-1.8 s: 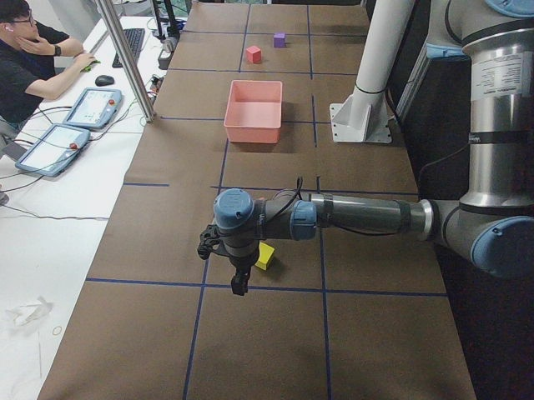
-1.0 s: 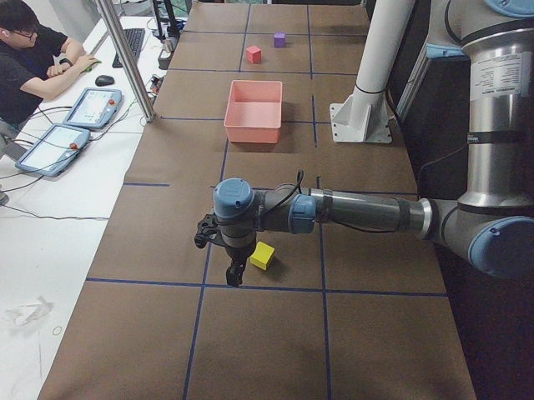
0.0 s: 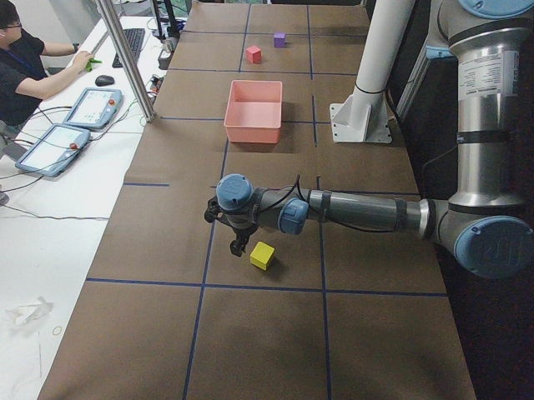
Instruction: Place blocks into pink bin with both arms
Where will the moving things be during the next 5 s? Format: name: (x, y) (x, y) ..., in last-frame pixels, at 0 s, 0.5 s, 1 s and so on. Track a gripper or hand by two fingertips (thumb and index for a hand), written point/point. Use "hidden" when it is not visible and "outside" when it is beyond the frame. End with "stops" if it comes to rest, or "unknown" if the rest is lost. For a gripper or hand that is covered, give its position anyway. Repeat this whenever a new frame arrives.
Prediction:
yellow block: (262, 255) (262, 256) (263, 258) (260, 253) (252, 238) (244, 222) (243, 171) (245, 137) (249, 130) (254, 123) (255, 122)
hand on the left: (83, 48)/(88, 52) (84, 48)/(89, 51) (85, 47)/(90, 50) (82, 47)/(87, 50) (72, 47)/(79, 51) (63, 47)/(72, 52) (65, 55)/(72, 59) (65, 61)/(71, 64) (62, 64)/(68, 67) (59, 68)/(65, 70) outside
robot's left gripper: (243, 251)/(256, 226) (245, 257)/(258, 235) (251, 261)/(263, 239) (256, 266)/(268, 245) (257, 256)/(265, 243) (240, 226)/(247, 214) (228, 173)/(233, 161) (254, 131)/(256, 121) (264, 111)/(265, 100) (261, 112)/(260, 97) (261, 118)/(262, 103)
robot's right gripper: outside (274, 0)/outside (274, 0)/outside (274, 1)/outside (274, 1)/outside (274, 1)/outside (274, 1)/outside (274, 1)/outside (274, 1)/outside (268, 3)/outside (259, 16)/(252, 10)

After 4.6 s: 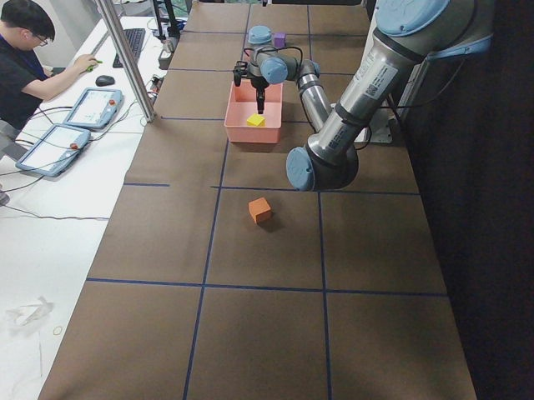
red block: (254, 54) (254, 54) (254, 54) hidden hidden hidden hidden hidden (261, 70) (257, 82) (254, 94)
robot's left gripper: (260, 114)/(260, 99) (260, 118)/(262, 103) (259, 118)/(261, 103) (259, 118)/(261, 103) (258, 119)/(260, 104) (248, 129)/(253, 113) (236, 161)/(246, 146) (240, 189)/(254, 174) (243, 196)/(257, 181) (241, 199)/(257, 185) (239, 208)/(258, 195)
robot's right gripper: (266, 5)/outside (257, 21)/(249, 16) (260, 40)/(251, 34) (262, 47)/(253, 41) (260, 53)/(252, 47) (256, 53)/(252, 49) (255, 51)/(252, 46) (258, 54)/(259, 49) (263, 70)/(267, 63) (265, 70)/(269, 60) (266, 67)/(269, 57)

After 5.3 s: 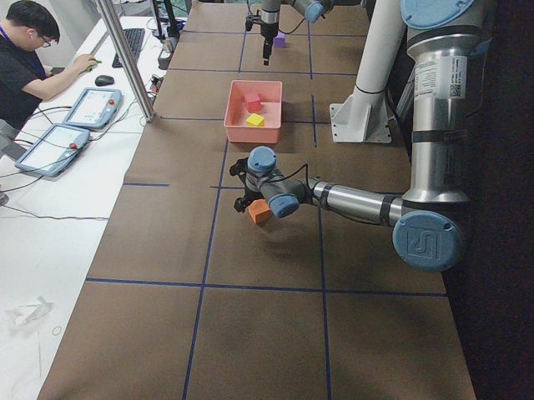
orange block: (259, 211) (254, 195) (249, 179) (244, 163) (248, 127) (252, 92) (254, 93) (255, 109) stops
hand on the right: (92, 57)/(98, 62) (81, 54)/(90, 59) (70, 52)/(81, 56) (59, 49)/(72, 53) (53, 50)/(62, 52) (47, 51)/(52, 50) stops
robot's left gripper: (243, 210)/(262, 198) (252, 215)/(270, 203) (256, 207)/(268, 199) (238, 168)/(248, 159) (238, 120)/(243, 110) (251, 94)/(253, 85) (255, 88)/(256, 75) stops
robot's right gripper: (267, 65)/(270, 55) (268, 65)/(270, 54) (267, 63)/(269, 53) (263, 51)/(262, 41) (261, 27)/(256, 19) (269, 13)/(262, 5) (280, 12)/(273, 5) (284, 14)/(279, 6) (281, 24)/(280, 17) (282, 35)/(281, 28) (284, 40)/(283, 32)

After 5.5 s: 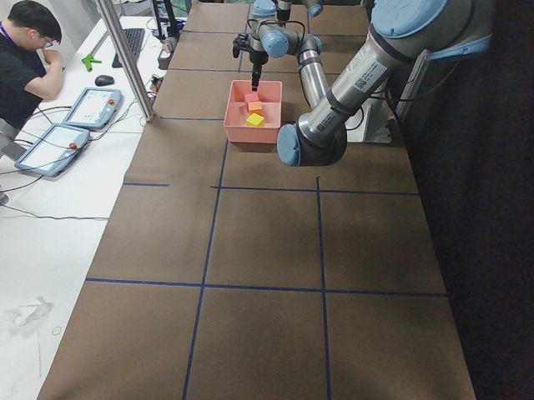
purple block: hidden hidden (264, 41) (264, 50) (266, 71) (269, 97) (270, 113) stops
hand on the right: (45, 52)/(49, 50) (45, 52)/(49, 50) (44, 52)/(48, 49) (41, 52)/(44, 48) (40, 51)/(44, 47) (41, 50)/(45, 46) (53, 52)/(58, 49) (84, 56)/(90, 59) (92, 58)/(98, 62) stops
robot's left gripper: (254, 92)/(256, 78) (236, 115)/(244, 102) (207, 169)/(221, 152) (200, 254)/(215, 228) (204, 285)/(218, 255) (204, 286)/(218, 256) (205, 287)/(218, 256) (210, 293)/(223, 262) (221, 304)/(232, 273) (230, 309)/(240, 277) (234, 311)/(244, 279)
robot's right gripper: (282, 41)/(281, 35) (274, 40)/(273, 35) (262, 39)/(262, 33) (263, 50)/(264, 44) (268, 71)/(270, 64) (266, 85)/(269, 76) (264, 80)/(267, 68) (254, 53)/(254, 42) (247, 27)/(244, 18) (257, 10)/(251, 2) (273, 4)/outside

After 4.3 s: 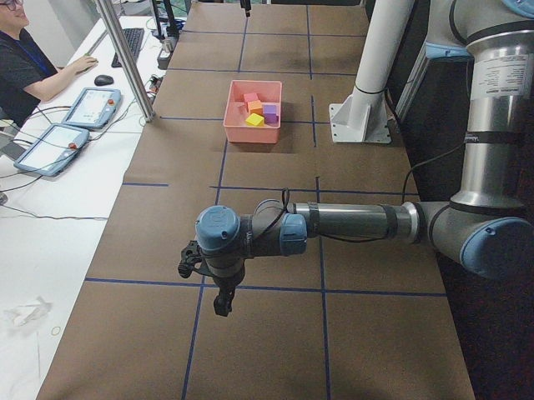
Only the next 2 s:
robot's right gripper: (250, 16)/(246, 7) (267, 5)/outside (276, 3)/outside stops

